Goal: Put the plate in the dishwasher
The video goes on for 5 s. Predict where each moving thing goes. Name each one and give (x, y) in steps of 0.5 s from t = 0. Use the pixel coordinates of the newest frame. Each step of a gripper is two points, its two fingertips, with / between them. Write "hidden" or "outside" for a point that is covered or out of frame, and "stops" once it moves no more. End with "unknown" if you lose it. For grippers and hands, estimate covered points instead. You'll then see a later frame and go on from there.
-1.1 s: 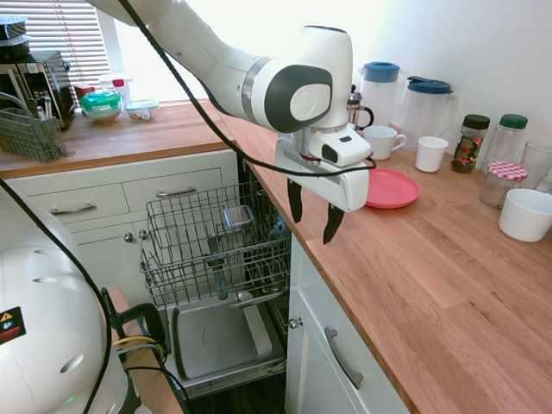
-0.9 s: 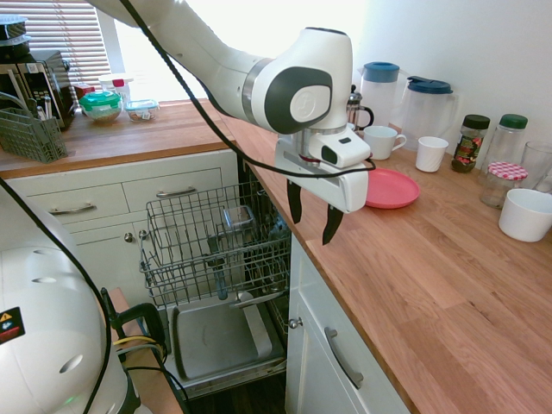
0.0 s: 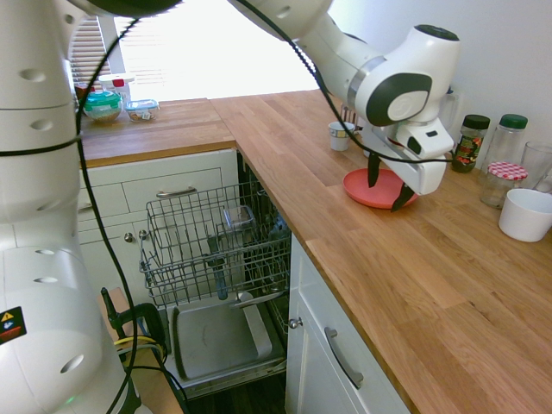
red plastic plate: (381, 188) (381, 188) (381, 188) (381, 188) (379, 182) (376, 174) (346, 146) (291, 153) (238, 161) (204, 174) (200, 195)
gripper: (390, 209)/(368, 186) (406, 215)/(390, 190) (404, 216)/(389, 190) (402, 214)/(392, 196) (401, 212)/(396, 203) (407, 188)/(407, 188) (368, 128)/(368, 128) (273, 117)/(273, 117) (248, 127)/(248, 127) (202, 143)/(202, 143) (198, 166)/(198, 166)

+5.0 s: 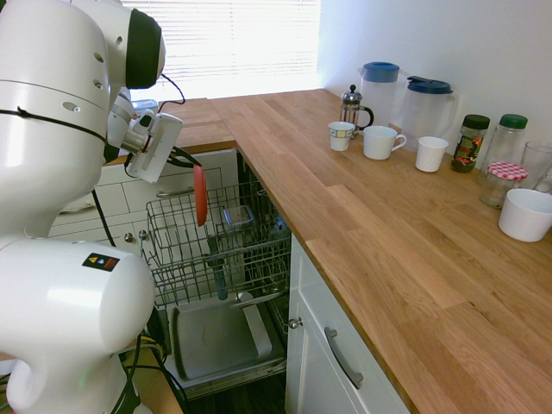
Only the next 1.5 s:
red plastic plate: (200, 195) (202, 208) (196, 218) (193, 224)
gripper: (198, 166)/(198, 166) (202, 180)/(202, 180) (195, 190)/(195, 190) (194, 197)/(194, 197)

